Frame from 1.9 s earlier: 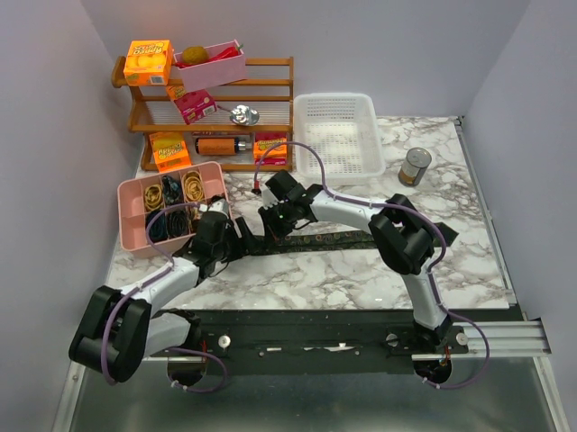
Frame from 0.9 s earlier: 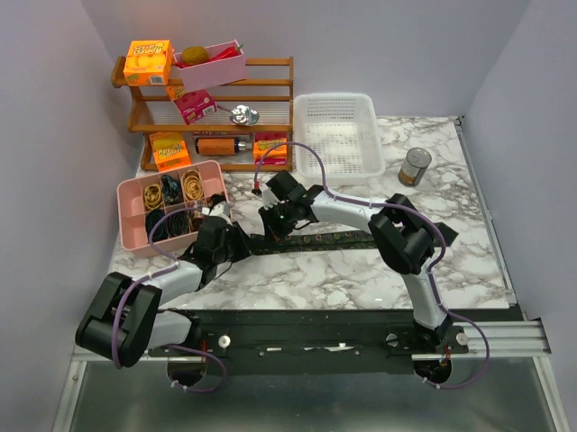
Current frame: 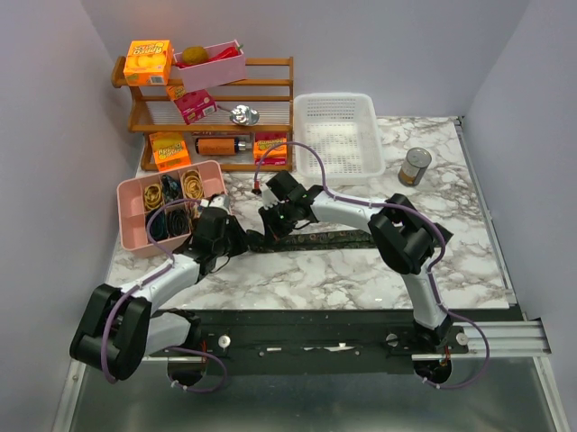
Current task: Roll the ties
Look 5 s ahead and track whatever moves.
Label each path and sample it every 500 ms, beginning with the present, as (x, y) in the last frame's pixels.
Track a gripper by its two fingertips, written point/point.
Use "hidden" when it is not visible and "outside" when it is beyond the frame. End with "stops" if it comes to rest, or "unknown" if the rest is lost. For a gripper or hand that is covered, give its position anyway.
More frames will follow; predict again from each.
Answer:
dark green patterned tie: (349, 239) (349, 239) (349, 239) (349, 239) (348, 239) (339, 239) stops
robot's left gripper: (251, 241)/(253, 241) (249, 239)/(251, 239) (259, 238)/(260, 238) (258, 238)/(259, 238) (249, 241)/(251, 241) (238, 242)/(239, 243) (239, 242)/(241, 242) (247, 243)/(254, 245) (255, 245)/(270, 247) (259, 243)/(278, 245) (238, 235)/(262, 231)
robot's right gripper: (265, 244)/(265, 244) (263, 242)/(263, 242) (260, 244)/(260, 244) (260, 243)/(260, 243) (260, 244)/(260, 244) (274, 235)/(274, 235) (288, 234)/(288, 234) (289, 233)/(289, 233) (289, 233)/(289, 233) (289, 233)/(289, 233) (279, 234)/(279, 234)

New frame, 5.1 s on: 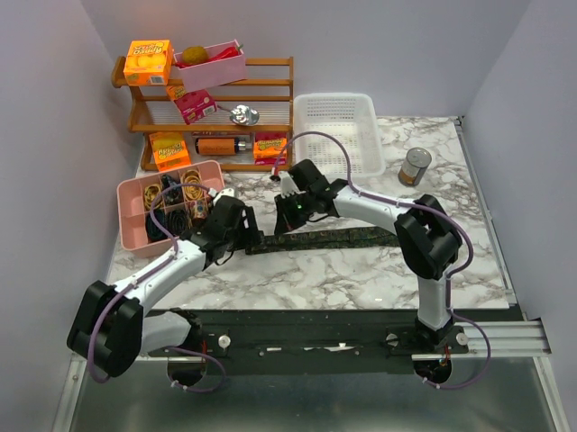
dark green patterned tie: (338, 239) (338, 239) (338, 239) (338, 239) (338, 239) (338, 239) (337, 239) (337, 239) (334, 239) (328, 239) (321, 241)
robot's left gripper: (235, 241)/(259, 236) (234, 250)/(256, 243) (235, 248)/(255, 241) (244, 241)/(258, 236) (252, 238)/(258, 236) (252, 238)/(256, 237) (251, 237)/(255, 236) (254, 232)/(259, 231) (258, 231)/(263, 231) (249, 234)/(254, 235) (235, 238)/(243, 239)
robot's right gripper: (275, 234)/(275, 234) (260, 240)/(260, 240) (261, 240)/(261, 240) (265, 241)/(265, 241) (267, 240)/(267, 240) (269, 233)/(269, 233) (270, 236)/(270, 236) (265, 241)/(265, 241) (265, 241)/(265, 241) (266, 239)/(266, 239) (294, 215)/(294, 215)

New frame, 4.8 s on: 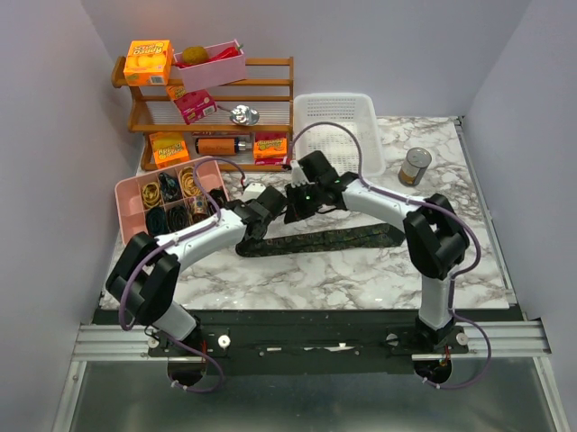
robot's left gripper: (238, 236)/(245, 237) (241, 243)/(248, 244) (252, 243)/(268, 246) (258, 245)/(274, 246) (245, 233)/(265, 229) (229, 249)/(248, 240) (237, 255)/(253, 246) (246, 251)/(257, 244) (251, 248)/(255, 246) (248, 246)/(252, 244) (243, 247)/(247, 245)
robot's right gripper: (285, 222)/(285, 222) (295, 217)/(295, 217) (296, 219)/(296, 219) (296, 221)/(296, 221) (284, 231)/(284, 231) (257, 241)/(257, 241) (261, 246)/(261, 246) (262, 246)/(262, 246) (262, 247)/(262, 247) (264, 244)/(264, 244) (264, 243)/(264, 243)

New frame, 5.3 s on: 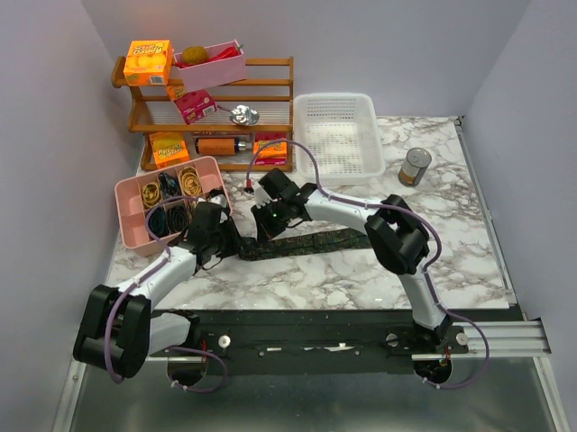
dark green patterned tie: (319, 241) (319, 242) (314, 243) (308, 244) stops
robot's left gripper: (243, 247)/(247, 246) (248, 244)/(252, 243) (246, 243)/(250, 243) (233, 246)/(238, 246) (237, 251)/(244, 252) (248, 254)/(264, 258) (250, 245)/(274, 248) (220, 255)/(245, 245) (229, 261)/(250, 250) (239, 258)/(252, 250) (242, 255)/(249, 251)
robot's right gripper: (258, 243)/(258, 243) (258, 248)/(258, 248) (258, 247)/(258, 247) (271, 231)/(271, 231) (292, 228)/(292, 228) (293, 228)/(293, 228) (292, 229)/(292, 229) (263, 243)/(263, 243) (255, 253)/(255, 253) stops

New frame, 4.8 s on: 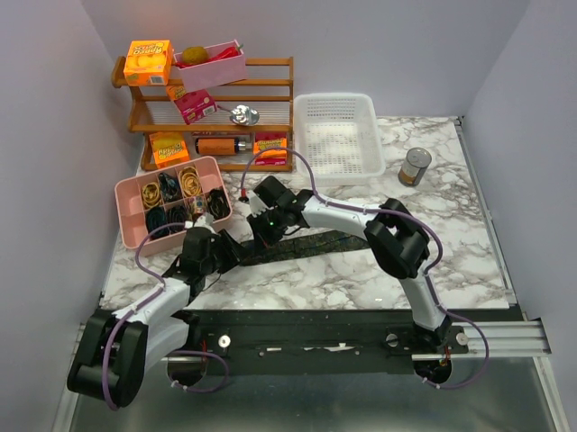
robot's left gripper: (241, 256)/(250, 251) (243, 253)/(248, 250) (241, 249)/(246, 247) (243, 247)/(248, 246) (246, 244)/(251, 244) (243, 242)/(248, 242) (239, 248)/(244, 248) (250, 251)/(259, 252) (260, 252)/(277, 254) (256, 235)/(278, 235) (252, 226)/(252, 226)
robot's right gripper: (257, 251)/(257, 251) (257, 251)/(257, 251) (258, 249)/(258, 249) (258, 251)/(258, 251) (258, 251)/(258, 251) (259, 250)/(259, 250) (283, 224)/(283, 224) (295, 219)/(295, 219) (295, 220)/(295, 220) (288, 226)/(288, 226) (271, 244)/(271, 244)

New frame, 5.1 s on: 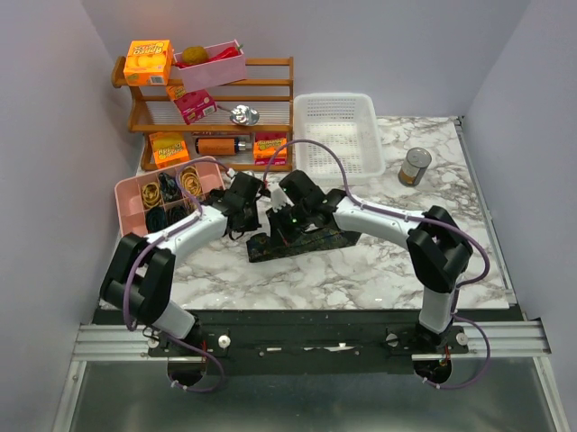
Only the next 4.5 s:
robot's left gripper: (253, 226)/(253, 226) (258, 223)/(258, 223) (261, 227)/(261, 227) (263, 229)/(263, 229) (260, 234)/(260, 234) (260, 235)/(260, 235) (259, 237)/(259, 237) (260, 238)/(260, 238) (246, 233)/(253, 232) (230, 214)/(253, 211)
robot's right gripper: (270, 247)/(270, 247) (272, 266)/(272, 266) (261, 262)/(261, 262) (257, 261)/(257, 261) (256, 265)/(256, 265) (260, 266)/(260, 266) (260, 263)/(260, 263) (260, 263)/(260, 263) (262, 263)/(262, 263) (261, 254)/(261, 254)

